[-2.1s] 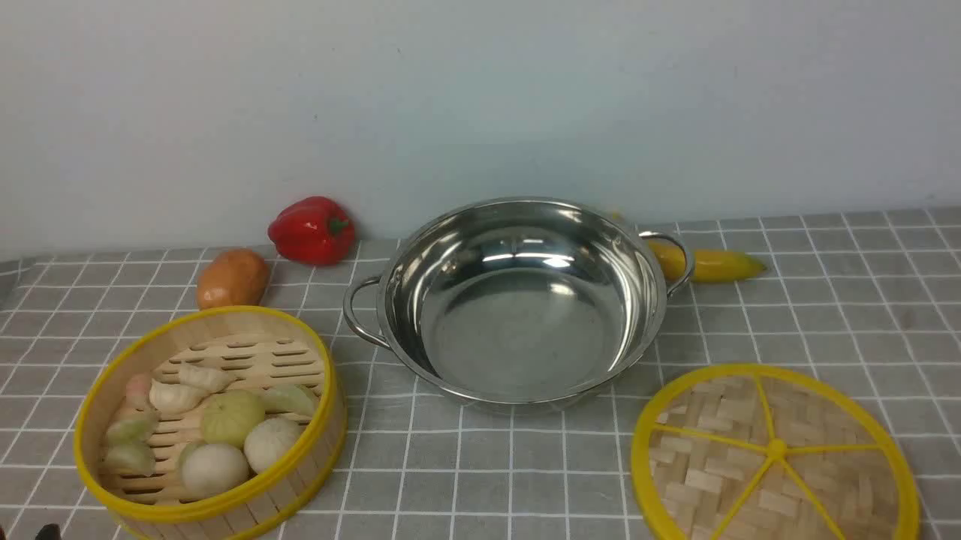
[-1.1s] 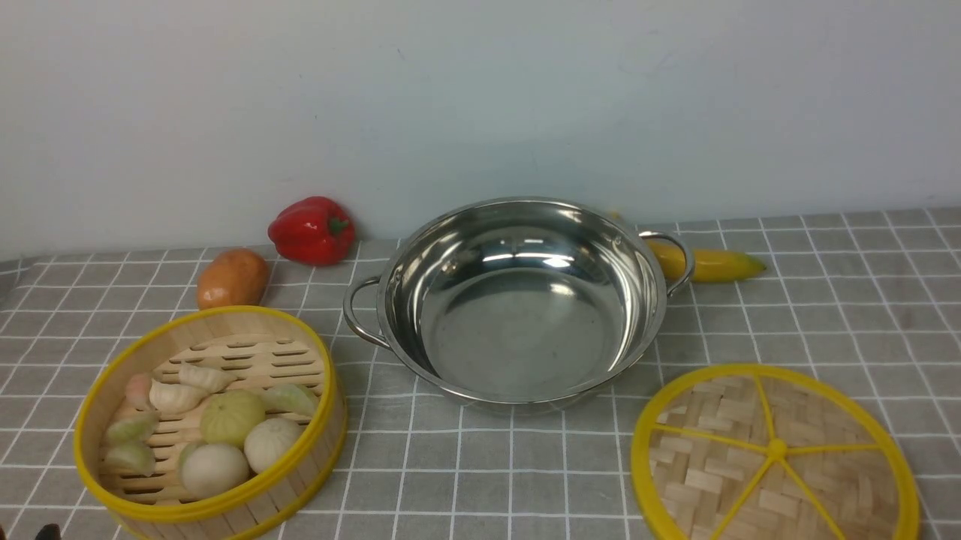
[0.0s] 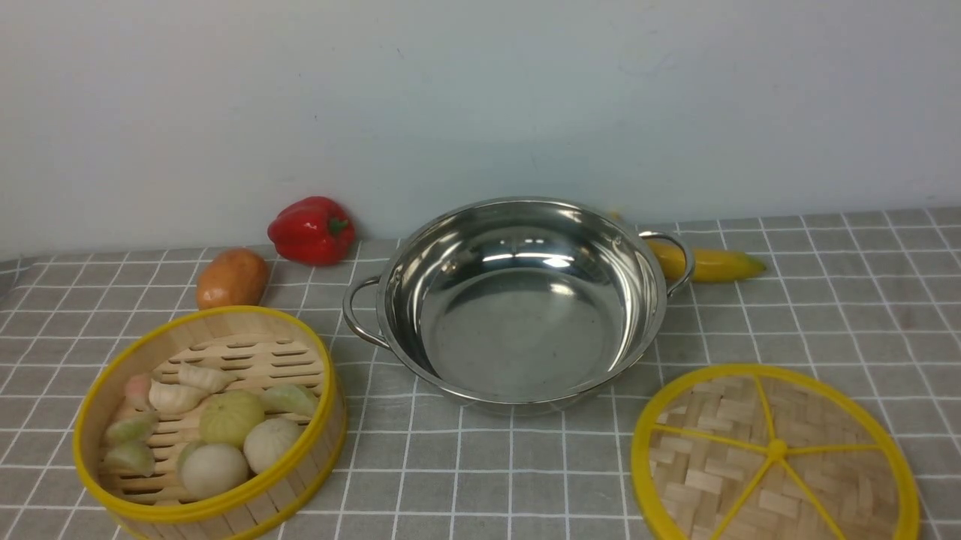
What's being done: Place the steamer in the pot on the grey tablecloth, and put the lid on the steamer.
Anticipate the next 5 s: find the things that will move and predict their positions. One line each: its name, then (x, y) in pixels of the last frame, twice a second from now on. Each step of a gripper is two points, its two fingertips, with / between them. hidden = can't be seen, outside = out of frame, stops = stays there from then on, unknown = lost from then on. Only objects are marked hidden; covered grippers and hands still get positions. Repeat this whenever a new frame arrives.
bamboo steamer basket with buns: (210, 424) (210, 424) (210, 424) (210, 424) (210, 424) (188, 402) (165, 380) (383, 299) (516, 264) (521, 293) (520, 299)
robot's left gripper: outside outside (19, 305)/(66, 304) outside (37, 445)/(73, 438) (68, 450)/(100, 442) (44, 386)/(51, 385) (245, 196)/(251, 196) (432, 219)/(438, 220) (430, 253)/(435, 254) (430, 266)/(440, 268)

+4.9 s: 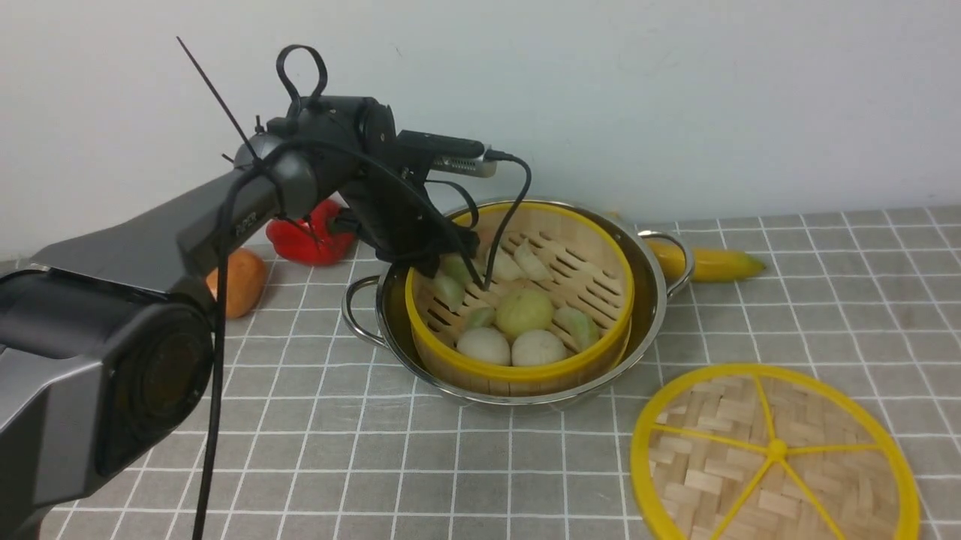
woven lid with yellow rim: (775, 465) (775, 465) (775, 465) (775, 465) (775, 465) (775, 465) (775, 465) (781, 469) (775, 451) (627, 293) (550, 261)
robot's left gripper: (431, 267)/(436, 268) (399, 204)/(443, 215) outside outside outside outside outside stops
robot's right gripper: outside outside (846, 221)/(870, 227) (651, 399)/(673, 390) (775, 403)/(808, 391) (760, 443)/(790, 432) (775, 434)/(805, 424) (759, 446)/(788, 437) (811, 458)/(830, 452) (673, 220)/(693, 214) (548, 237)/(565, 233)

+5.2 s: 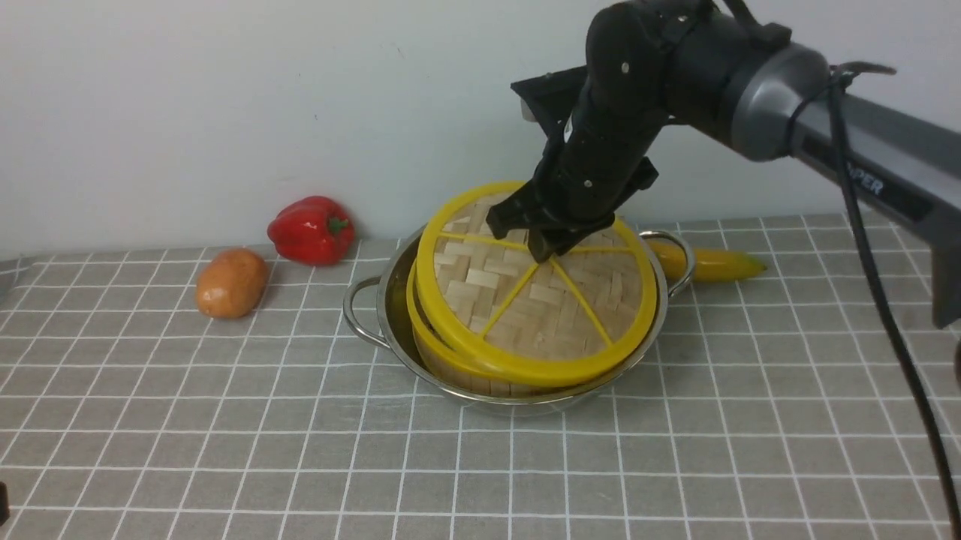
woven lid with yellow rim: (538, 282) (527, 293) (524, 289) (521, 285) (511, 271) (510, 274) (514, 282) stops
robot's right gripper: (539, 250)/(555, 245) (522, 260)/(537, 255) (517, 252)/(533, 246) (514, 250)/(529, 244) (510, 242)/(524, 236) (502, 238)/(516, 232) (507, 248)/(522, 242) (506, 251)/(525, 242) (477, 111)/(538, 90) outside (850, 228)/(851, 227)

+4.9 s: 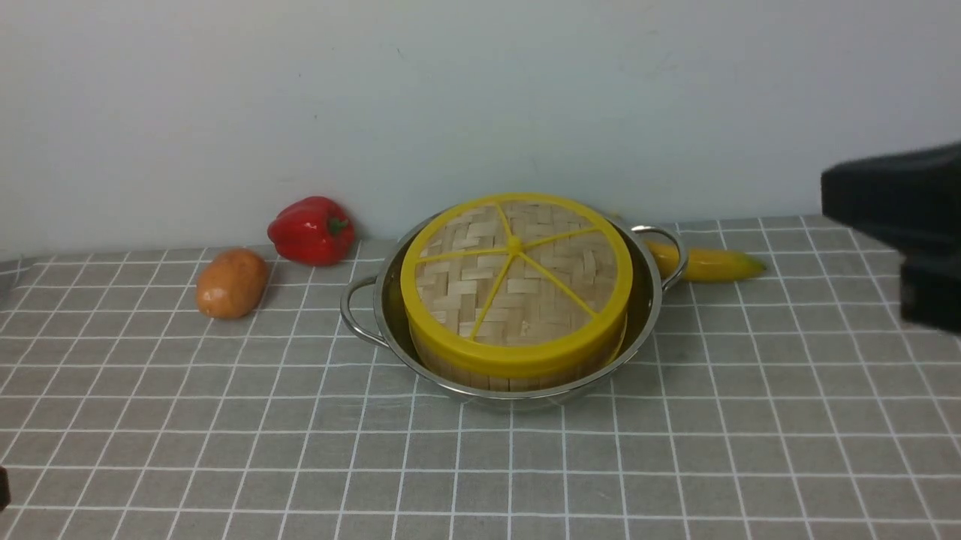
robot's left gripper: outside outside outside outside outside outside/(15, 488) outside stops
robot's right gripper: (853, 182)/(854, 182) (844, 295)/(848, 293) outside outside outside outside stops

